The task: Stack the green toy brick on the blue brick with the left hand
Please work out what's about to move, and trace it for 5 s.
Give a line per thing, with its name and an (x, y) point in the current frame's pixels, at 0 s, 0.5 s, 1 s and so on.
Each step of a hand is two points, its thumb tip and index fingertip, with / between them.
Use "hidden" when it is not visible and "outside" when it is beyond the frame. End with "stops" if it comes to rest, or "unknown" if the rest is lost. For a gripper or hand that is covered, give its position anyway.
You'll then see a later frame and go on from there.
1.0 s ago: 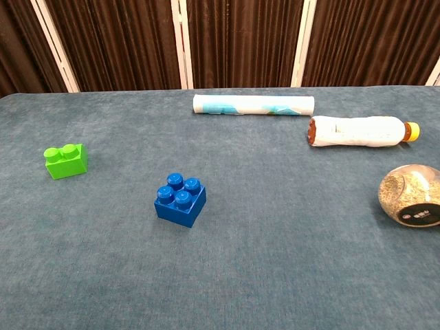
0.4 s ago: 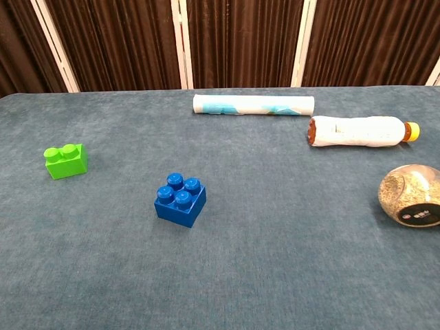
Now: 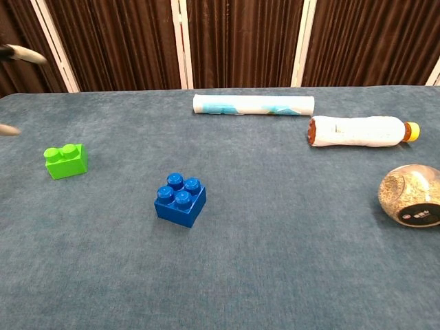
green toy brick: (67, 161) (67, 161) (67, 161) (69, 157) (103, 146) (159, 156) (167, 166) (175, 181) (178, 185) (180, 188) (178, 188)
left robot hand: (19, 132)/(45, 62) (55, 160)/(77, 111) (67, 171)/(85, 133) (72, 167)/(83, 136) (102, 159)/(123, 125) (149, 174)/(188, 138) (155, 183)/(194, 153) (162, 196)/(201, 168) (167, 200)/(203, 173) (169, 203)/(208, 172) (153, 186)/(221, 129)

